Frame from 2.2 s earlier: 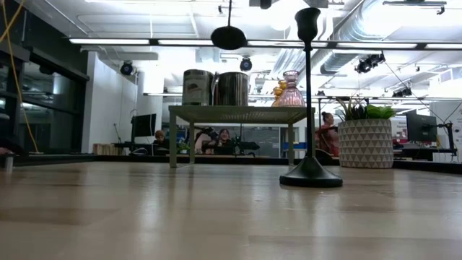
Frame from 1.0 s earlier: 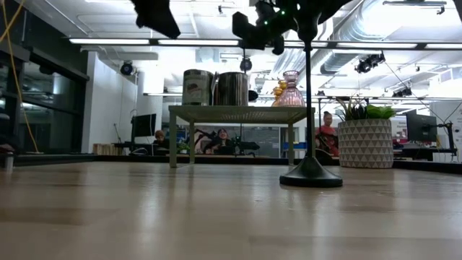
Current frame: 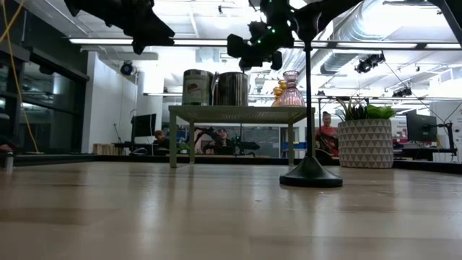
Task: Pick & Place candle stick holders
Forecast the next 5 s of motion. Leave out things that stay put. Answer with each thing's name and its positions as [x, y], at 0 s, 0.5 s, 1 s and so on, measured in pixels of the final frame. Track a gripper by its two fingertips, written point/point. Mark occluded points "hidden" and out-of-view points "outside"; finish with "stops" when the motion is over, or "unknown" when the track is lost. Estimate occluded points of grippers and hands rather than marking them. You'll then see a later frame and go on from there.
robot's right gripper: [241, 64]/[241, 64] [242, 67]/[242, 67] [239, 68]/[240, 68] [239, 71]/[240, 72] [237, 78]/[239, 78] [238, 81]/[241, 82] [238, 77]/[240, 78] [232, 75]/[245, 79] [237, 60]/[250, 66] [241, 57]/[253, 63] [250, 47]/[261, 56]

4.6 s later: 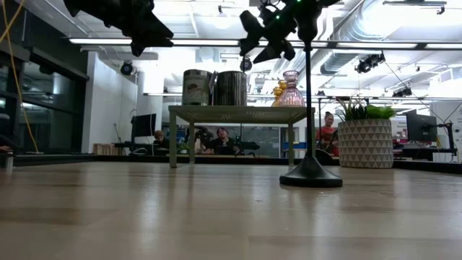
robot's left gripper: [173, 44]/[173, 36] [173, 45]/[173, 37] [167, 53]/[169, 44] [163, 60]/[165, 51] [162, 60]/[164, 52] [158, 64]/[159, 56] stops
robot's right gripper: [241, 56]/[253, 62] [253, 42]/[263, 52] [293, 27]/[292, 41] [330, 36]/[325, 55] [337, 30]/[328, 52] [320, 72]/[310, 92] [298, 68]/[294, 84] [303, 70]/[299, 80] [304, 66]/[302, 71] [308, 63]/[308, 63] [310, 64]/[309, 66]

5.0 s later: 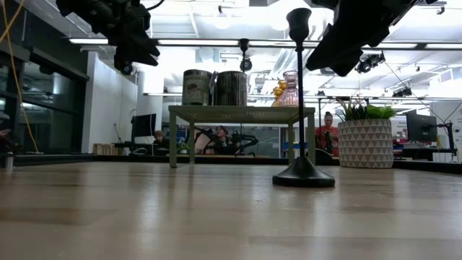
black candlestick holder: [302, 98] [302, 98] [300, 98] [300, 95] [285, 61] [274, 22] [269, 17] [263, 27] [261, 37] [260, 47] [258, 56]
robot's left gripper: [158, 64]/[159, 55] [158, 64]/[159, 55] [157, 64]/[159, 55] [157, 64]/[159, 55] [157, 64]/[159, 55] [159, 61]/[160, 51] [154, 35]/[153, 24] [146, 39]/[143, 26] [143, 54]/[140, 41] [141, 57]/[137, 45] [139, 84]/[137, 74]
robot's right gripper: [310, 64]/[309, 66] [296, 59]/[290, 76] [292, 73]/[290, 78] [290, 74]/[289, 74] [283, 35]/[283, 35] outside outside [264, 11]/[264, 11] [256, 18]/[256, 18] [259, 27]/[259, 27] [252, 43]/[252, 43]

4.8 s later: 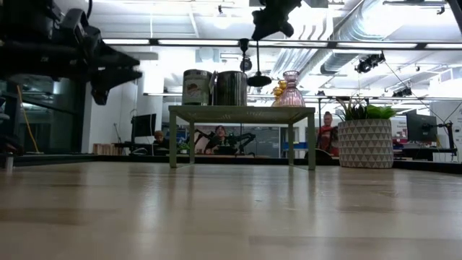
black candlestick holder: [258, 54] [257, 59] [256, 64] [255, 66] [254, 68] [254, 73] stops
robot's left gripper: [141, 75]/[139, 64] [139, 84]/[137, 74] [133, 55]/[123, 48] [136, 61]/[128, 53] stops
robot's right gripper: [253, 38]/[253, 38] [252, 46]/[252, 46] [250, 51]/[250, 51] [249, 52]/[250, 52] [249, 52]/[249, 52] [249, 63]/[249, 63] [250, 65]/[250, 65] [250, 67]/[250, 67] stops

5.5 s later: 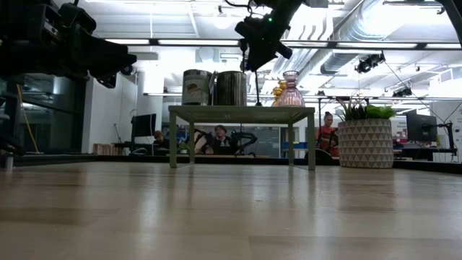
robot's left gripper: [135, 60]/[127, 52] [135, 60]/[127, 52] [135, 61]/[127, 53] [133, 62]/[124, 54] [138, 75]/[132, 69] [132, 80]/[126, 75] [122, 62]/[114, 55] [119, 65]/[112, 59] stops
robot's right gripper: [248, 70]/[251, 71] [243, 65]/[252, 70] [251, 60]/[260, 65] [272, 54]/[280, 59] [297, 35]/[303, 42] [315, 27]/[321, 36] [332, 10]/[334, 22] outside/[362, 13] outside/[405, 5] outside outside

